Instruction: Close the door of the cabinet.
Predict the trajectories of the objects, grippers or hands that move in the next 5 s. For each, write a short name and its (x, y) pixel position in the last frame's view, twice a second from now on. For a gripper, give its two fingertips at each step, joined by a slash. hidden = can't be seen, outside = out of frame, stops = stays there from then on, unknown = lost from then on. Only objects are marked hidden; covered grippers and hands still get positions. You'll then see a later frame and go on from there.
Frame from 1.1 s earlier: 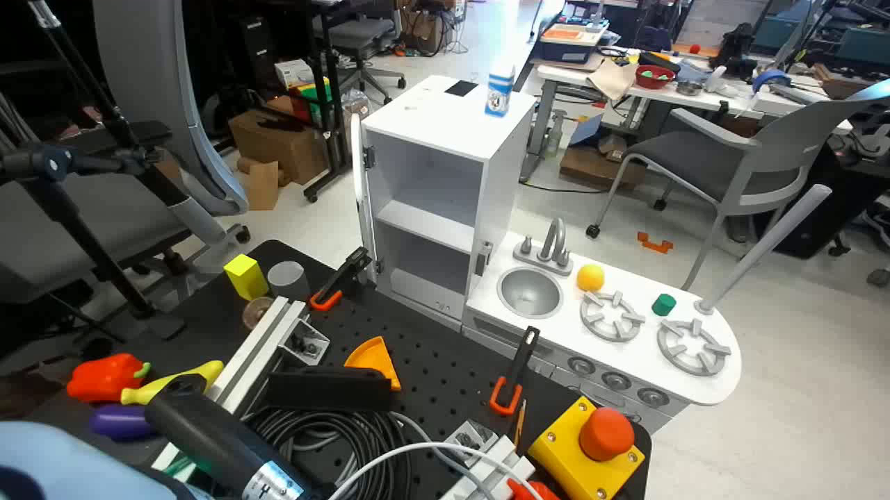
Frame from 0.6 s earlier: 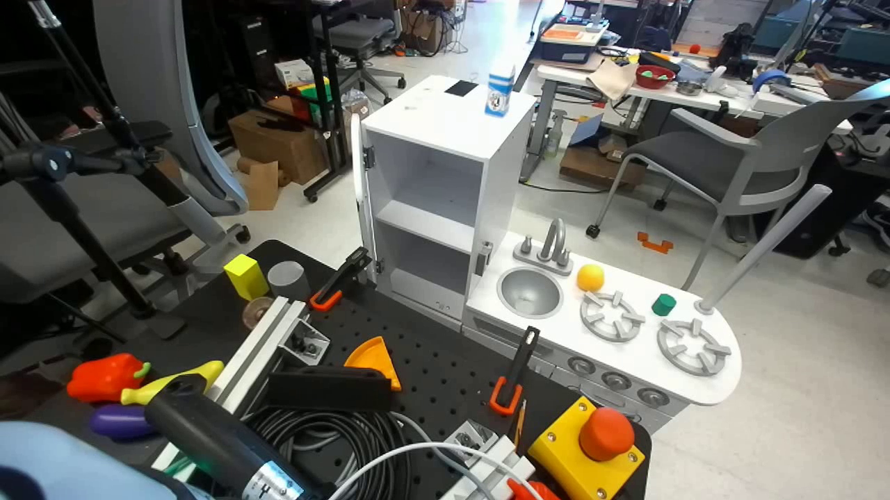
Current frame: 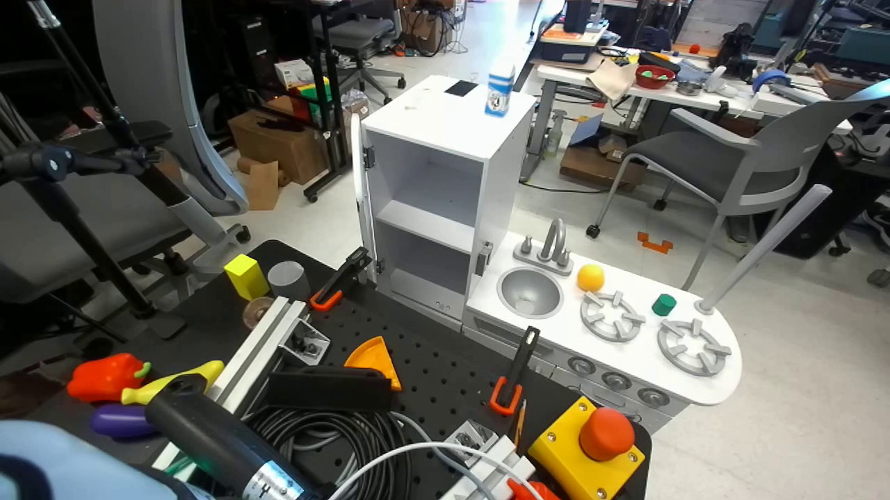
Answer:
white toy fridge cabinet door: (364, 206) (364, 206) (364, 206) (364, 206) (364, 206) (364, 206) (375, 211) (398, 219) (412, 220) (417, 217) (419, 214)
gripper: (757, 34)/(577, 34) (620, 39)/(480, 76) (534, 75)/(430, 118) (488, 96)/(407, 135) (439, 118)/(370, 139) (375, 147)/(311, 146) (391, 156)/(339, 157) (432, 141)/(383, 152) (445, 123)/(398, 144) (459, 101)/(413, 127) (464, 97)/(419, 119)

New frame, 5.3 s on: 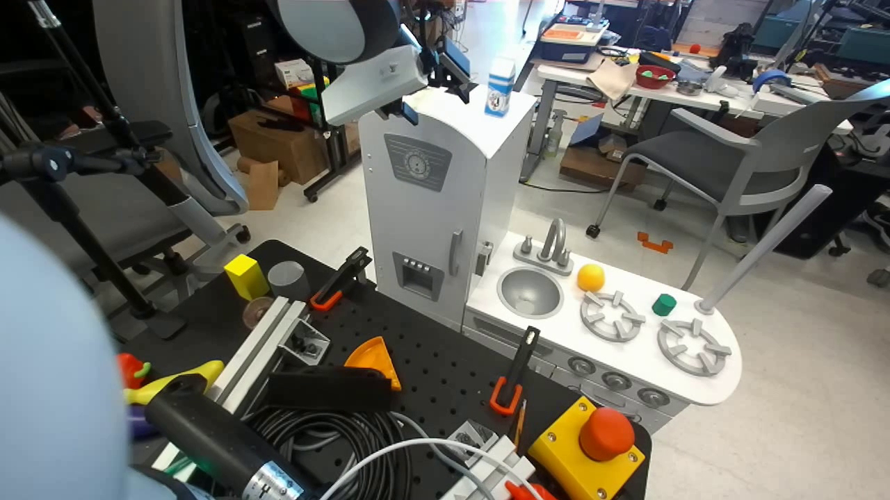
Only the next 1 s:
gripper: (464, 95)/(418, 116) (421, 164)/(370, 174) (415, 164)/(363, 173)

